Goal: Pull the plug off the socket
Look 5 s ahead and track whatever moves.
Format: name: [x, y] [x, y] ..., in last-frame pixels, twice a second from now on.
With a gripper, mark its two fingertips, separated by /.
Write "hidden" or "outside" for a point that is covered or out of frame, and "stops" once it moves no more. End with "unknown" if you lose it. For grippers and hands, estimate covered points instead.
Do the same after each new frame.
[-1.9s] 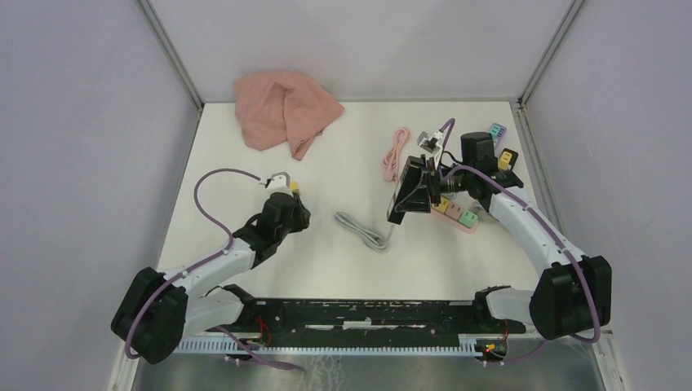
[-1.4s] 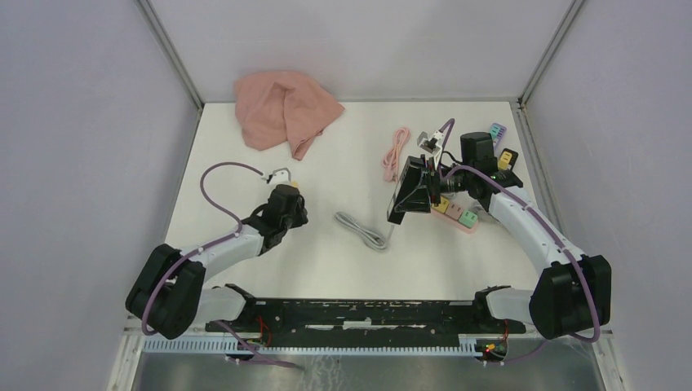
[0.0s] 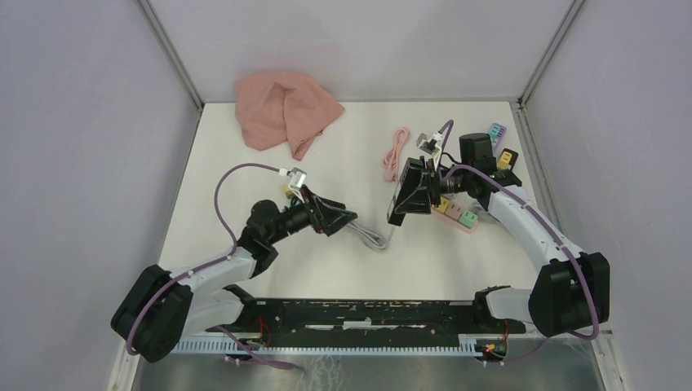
black power strip: [404, 191] [404, 191] [404, 191] [401, 193] [377, 180] [330, 127] [267, 72] [208, 62] [207, 97] [224, 133] [233, 143]
robot's left gripper: [345, 206]/[356, 214] [382, 211]/[391, 229] [397, 210]/[403, 222] [398, 212]/[402, 221] [370, 202]/[377, 209] [326, 153]/[338, 155] [276, 97]/[289, 94] [214, 88]/[228, 80] [211, 122]/[222, 113] [228, 151]/[239, 143] [228, 161]/[244, 148]

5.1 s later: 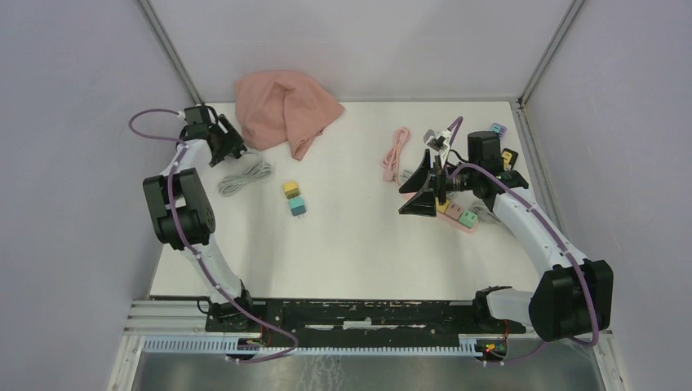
robot's left gripper: [224, 157]/[242, 143] [220, 146]/[239, 128] [283, 152]/[301, 150] [299, 174]/[317, 191] stops
robot's right gripper: [399, 209]/[399, 190] [401, 212]/[402, 192] [410, 208]/[414, 187] [422, 200]/[429, 181] [428, 196]/[438, 178] [429, 196]/[439, 178] [429, 196]/[441, 178] [434, 195]/[450, 177] [439, 202]/[457, 183] [438, 222]/[451, 204] [443, 214]/[447, 207]

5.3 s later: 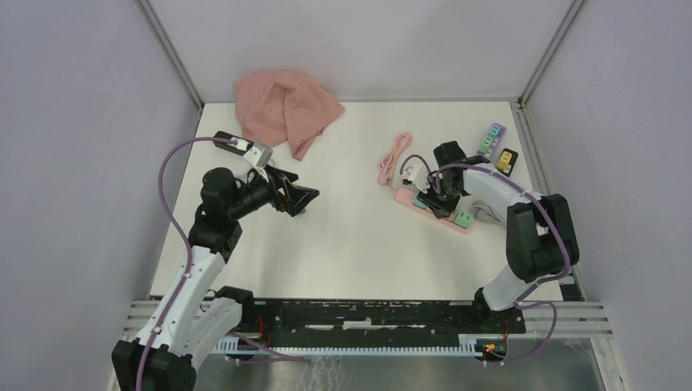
pink power strip: [434, 212] [401, 239] [390, 253] stops
green plug: [463, 219] [434, 235] [424, 244] stops
robot's left gripper: [299, 176]/[318, 191] [299, 176]/[318, 191] [303, 178]/[320, 195] [344, 195]/[355, 217] [364, 224]/[377, 251] [372, 231]/[383, 259] [379, 236]/[387, 261] [385, 245]/[388, 255] stops
robot's right gripper: [437, 216]/[440, 209] [401, 250]/[398, 241] [399, 257]/[394, 233] [411, 240]/[406, 210] [422, 257]/[410, 224] [428, 258]/[417, 226] [428, 255]/[418, 225] [424, 252]/[417, 233] [422, 247]/[419, 238] stops

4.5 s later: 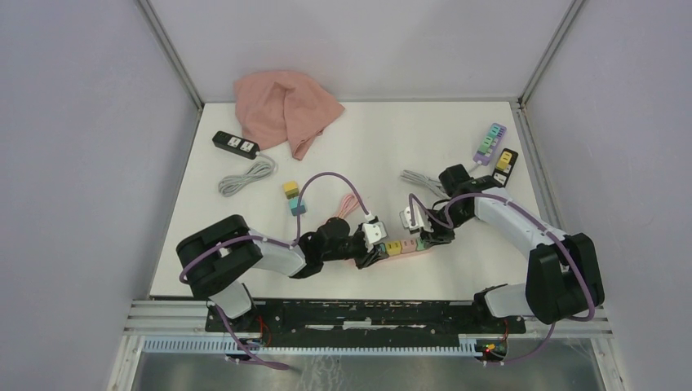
robot's left gripper: [386, 246]/[389, 255] [386, 245]/[389, 254] [385, 246]/[388, 255] [386, 247]/[389, 255] [384, 237]/[390, 256] [375, 227]/[387, 254] [387, 231]/[396, 254] [394, 243]/[398, 254] [390, 239]/[396, 260] [385, 251]/[388, 261] [385, 251]/[388, 259]

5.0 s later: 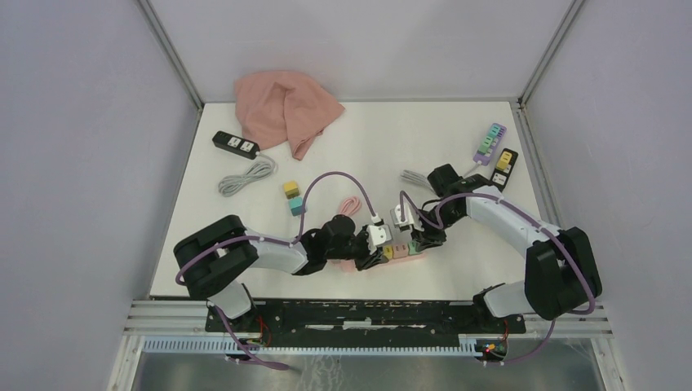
green plug: [415, 246] [415, 245] [416, 247] [419, 248] [419, 247] [418, 246] [417, 244] [411, 234] [404, 223] [403, 217] [403, 211]
robot's left gripper: [385, 250]/[388, 258] [386, 250]/[388, 258] [388, 251]/[389, 259] [391, 249]/[393, 257] [393, 244]/[395, 252] [391, 247]/[393, 255] [390, 245]/[393, 256] [377, 222]/[390, 247] [363, 215]/[380, 233] [361, 206]/[382, 218] [367, 212]/[393, 224]
robot's right gripper: [416, 249]/[413, 241] [415, 247]/[413, 239] [415, 251]/[413, 242] [419, 251]/[416, 243] [421, 245]/[419, 236] [419, 247]/[417, 239] [418, 248]/[415, 239] [416, 239]/[415, 231] [406, 217]/[407, 212] [405, 205]/[406, 202] [406, 203]/[407, 200]

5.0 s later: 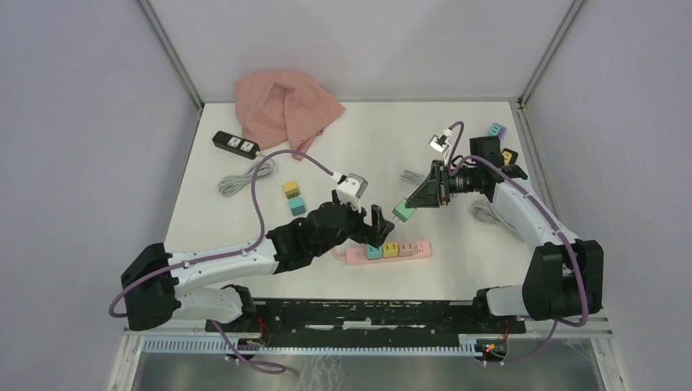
green plug: [403, 211] [405, 210] hidden hidden hidden hidden hidden hidden hidden [287, 217] [287, 217]
robot's left gripper: [367, 212]/[392, 224] [377, 210]/[404, 223] [384, 208]/[412, 221] [401, 207]/[411, 212] [376, 212]/[388, 218] [312, 201]/[324, 201] [292, 204]/[303, 200] [285, 212]/[296, 206] [280, 214]/[299, 202] [294, 201]/[313, 191] [340, 208]/[354, 215]
robot's right gripper: [406, 203]/[407, 200] [406, 202]/[407, 200] [406, 201]/[407, 200] [407, 200]/[408, 198] [405, 203]/[409, 198] [406, 206]/[410, 201] [406, 208]/[411, 202] [406, 209]/[411, 203] [407, 209]/[411, 203] [409, 213]/[414, 204] [412, 218]/[417, 206]

